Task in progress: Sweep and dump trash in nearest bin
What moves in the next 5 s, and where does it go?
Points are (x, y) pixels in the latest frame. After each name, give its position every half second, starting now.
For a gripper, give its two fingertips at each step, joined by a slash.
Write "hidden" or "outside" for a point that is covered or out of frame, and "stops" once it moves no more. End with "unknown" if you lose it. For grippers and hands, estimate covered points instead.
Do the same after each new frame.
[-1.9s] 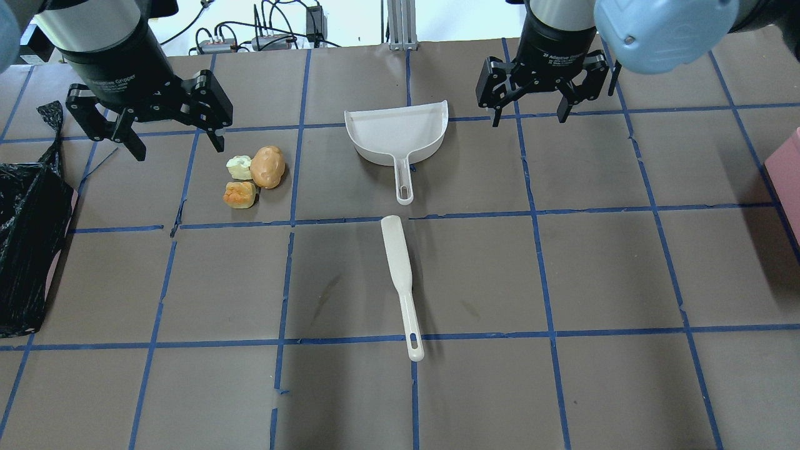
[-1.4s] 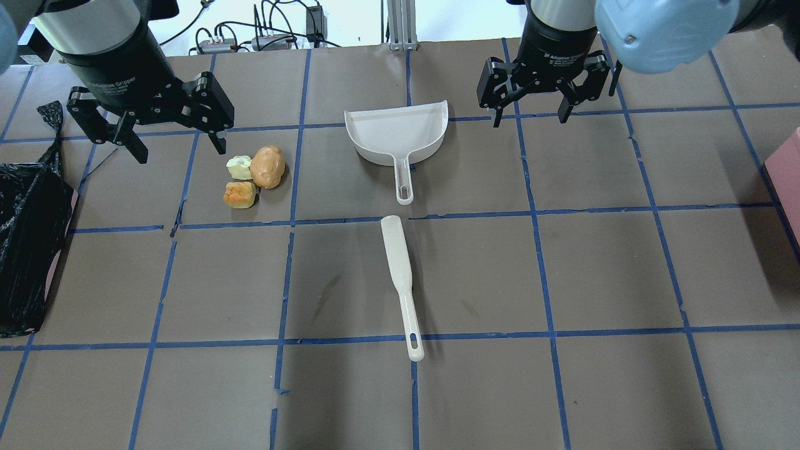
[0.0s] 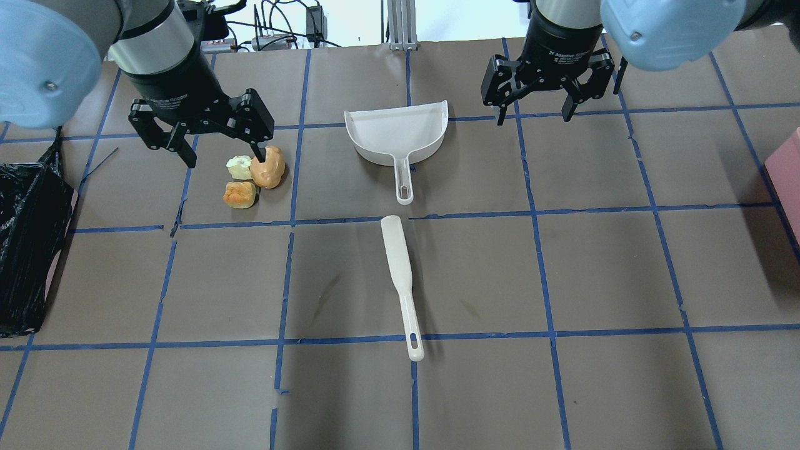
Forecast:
white dustpan: (398, 139) (398, 139) (398, 139) (398, 139) (398, 139) (398, 139) (398, 139) (398, 139) (399, 139) (399, 136) (390, 122)
robot's left gripper: (198, 162)/(262, 157) (244, 153)/(305, 151) (283, 146)/(338, 139) (336, 146)/(383, 135) (370, 158)/(415, 148) (384, 174)/(428, 166) (386, 184)/(426, 178) (386, 188)/(425, 182) (389, 189)/(422, 184) (400, 189)/(415, 186) (399, 177)/(414, 174)
robot's right gripper: (501, 120)/(563, 117) (499, 119)/(561, 116) (499, 120)/(561, 117) (498, 121)/(560, 117) (498, 121)/(560, 118) (498, 120)/(559, 117) (498, 120)/(559, 117) (495, 119)/(557, 116) (495, 119)/(556, 117) (493, 130)/(553, 128) (491, 134)/(552, 132)

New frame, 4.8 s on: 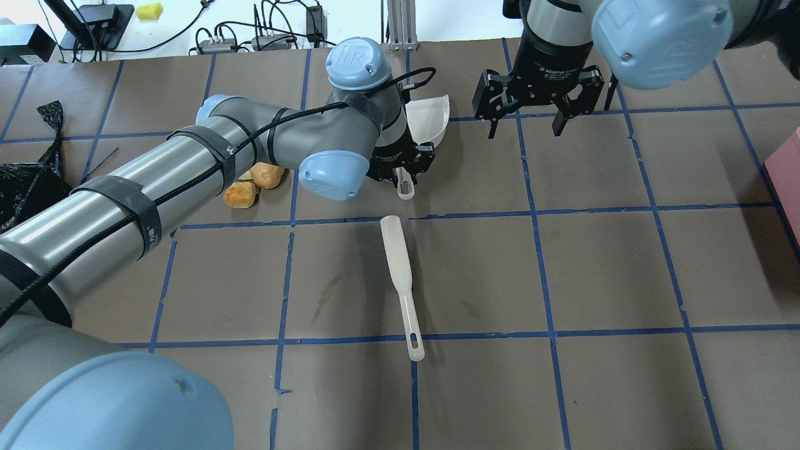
white dustpan: (399, 132) (380, 110) (358, 88) (315, 89) (282, 102) (266, 109) (250, 116) (241, 117) (229, 122) (223, 143) (197, 155)
white hand brush: (402, 283) (402, 283) (402, 283) (402, 283) (403, 283) (403, 283) (404, 283) (404, 265) (407, 228) (394, 206) (368, 195)
robot's left gripper: (400, 184)/(415, 181) (390, 164)/(405, 161) (351, 139)/(366, 136) (283, 133)/(299, 132) (245, 153)/(260, 155) (222, 164)/(235, 170) (189, 163)/(202, 169) (172, 163)/(184, 170) (152, 163)/(162, 173) (139, 176)/(146, 187) (107, 178)/(111, 190)
robot's right gripper: (492, 133)/(553, 131) (476, 150)/(536, 145) (430, 191)/(488, 183) (397, 259)/(451, 248) (390, 311)/(438, 297) (392, 339)/(434, 325) (406, 348)/(432, 338) (410, 332)/(424, 327) (403, 289)/(419, 288) (371, 260)/(386, 265) (315, 235)/(328, 241)

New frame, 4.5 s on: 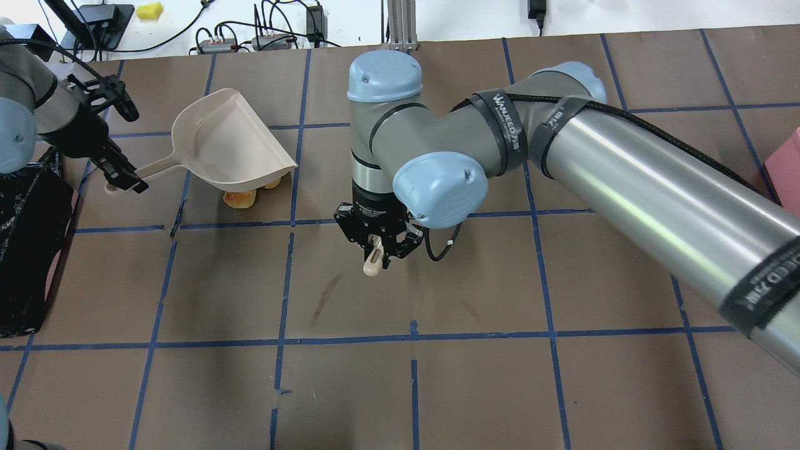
white dustpan: (222, 144) (197, 156) (171, 168) (153, 178) (157, 185) (161, 192) stops
white hand brush: (394, 206) (368, 195) (343, 183) (320, 177) (306, 183) (293, 190) (281, 193) (274, 194) (255, 197) (234, 206) (212, 218)
pale yellow food chunk: hidden hidden hidden (240, 166) hidden hidden hidden hidden hidden hidden (210, 156)
orange-crusted bread piece: (240, 195) (234, 197) (228, 200) (224, 203) (223, 209) (222, 216) (223, 219) (224, 219) hidden hidden hidden
robot's left gripper: (139, 176)/(145, 187) (106, 178)/(110, 190) (63, 184)/(66, 196) (61, 192)/(62, 205) (51, 195)/(52, 208) (63, 205)/(64, 217) (74, 210)/(75, 222) stops
robot's right gripper: (371, 260)/(385, 265) (314, 235)/(327, 241) (285, 225)/(295, 232) (272, 219)/(282, 227) (270, 217)/(280, 225) (248, 232)/(258, 239) (238, 237)/(249, 243) (238, 238)/(249, 244) (231, 244)/(243, 248) (210, 268)/(224, 270) (212, 275)/(226, 274)

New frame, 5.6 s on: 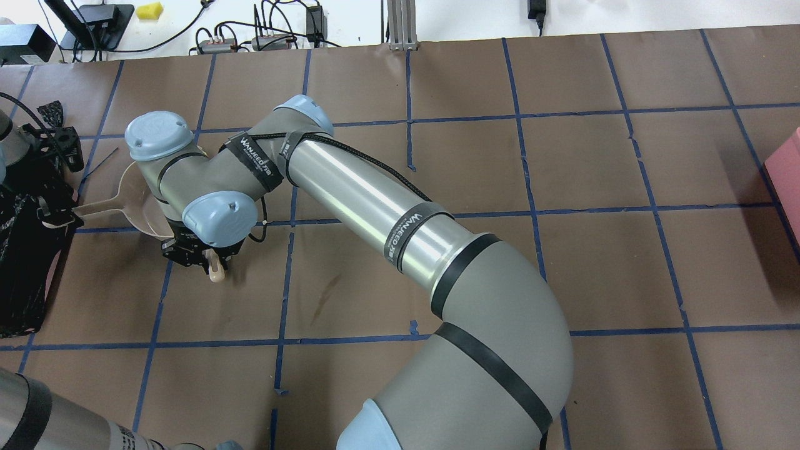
white dustpan: (166, 195) (170, 195) (175, 192) (170, 186) (157, 176) (127, 159) (66, 128) hidden hidden hidden hidden
white hand brush: (202, 211) (193, 197) (206, 177) (241, 185) (316, 182) (376, 200) (411, 254) (413, 265) (415, 274) (414, 282) (408, 285)
brown potato-like lump: hidden hidden hidden (188, 174) (173, 163) (138, 149) (64, 130) hidden hidden hidden hidden
pale yellow food chunk: hidden hidden hidden hidden hidden (166, 163) (106, 127) hidden hidden hidden hidden
orange-crusted bread piece: hidden hidden hidden (189, 150) (174, 136) (138, 118) (67, 90) hidden hidden hidden hidden
robot's left gripper: (77, 211)/(79, 223) (81, 212)/(83, 223) (92, 213)/(94, 224) (89, 212)/(92, 223) (86, 209)/(89, 219) (52, 206)/(56, 216) outside outside outside outside outside
robot's right gripper: (211, 269)/(226, 265) (196, 254)/(211, 251) (200, 231)/(215, 231) (215, 238)/(229, 242) (281, 218)/(294, 223) (354, 264)/(369, 266) (401, 318)/(418, 318) (423, 338)/(439, 336) (419, 342)/(435, 340) (419, 343)/(435, 341) (403, 337)/(442, 332)

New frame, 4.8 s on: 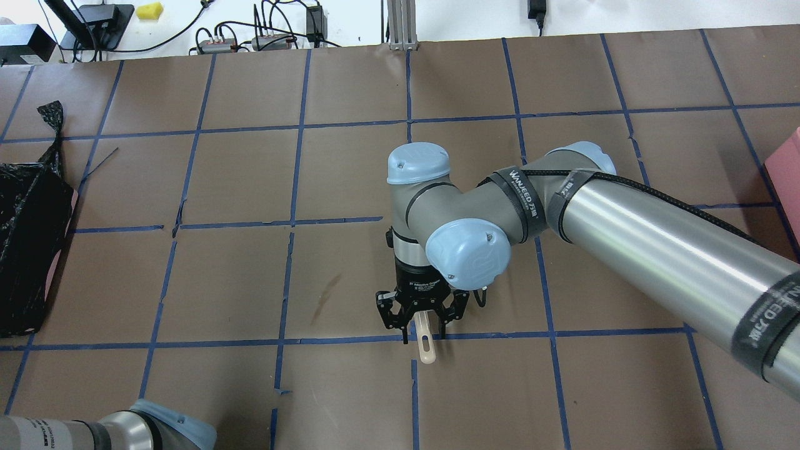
white dustpan: hidden hidden hidden hidden hidden hidden hidden (10, 155) (62, 117) (151, 99) (229, 105)
robot's left gripper: outside outside outside outside outside outside outside outside outside (65, 131)/(76, 141) (168, 130)/(181, 136)
robot's right gripper: (409, 339)/(439, 336) (396, 327)/(447, 321) (409, 251)/(462, 246) (484, 170)/(544, 163) (545, 120)/(609, 109) (552, 137)/(614, 125) (553, 144)/(617, 131) stops

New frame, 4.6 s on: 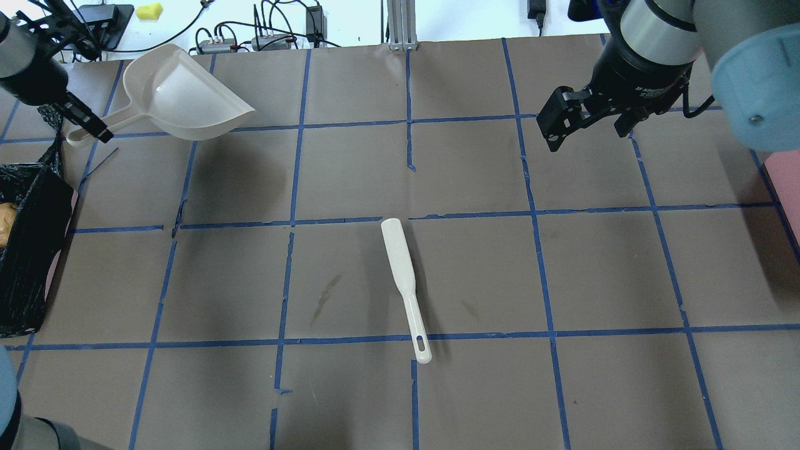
white dustpan: (178, 96) (250, 108) (322, 120) (395, 131) (406, 145) (413, 154) stops
robot's left gripper: (97, 127)/(108, 136) (199, 133)/(213, 137) (299, 149)/(315, 150) (365, 172)/(380, 173) (386, 188)/(402, 188) (366, 172)/(397, 172) (282, 155)/(337, 150) (198, 145)/(266, 139) (151, 132)/(220, 125) stops

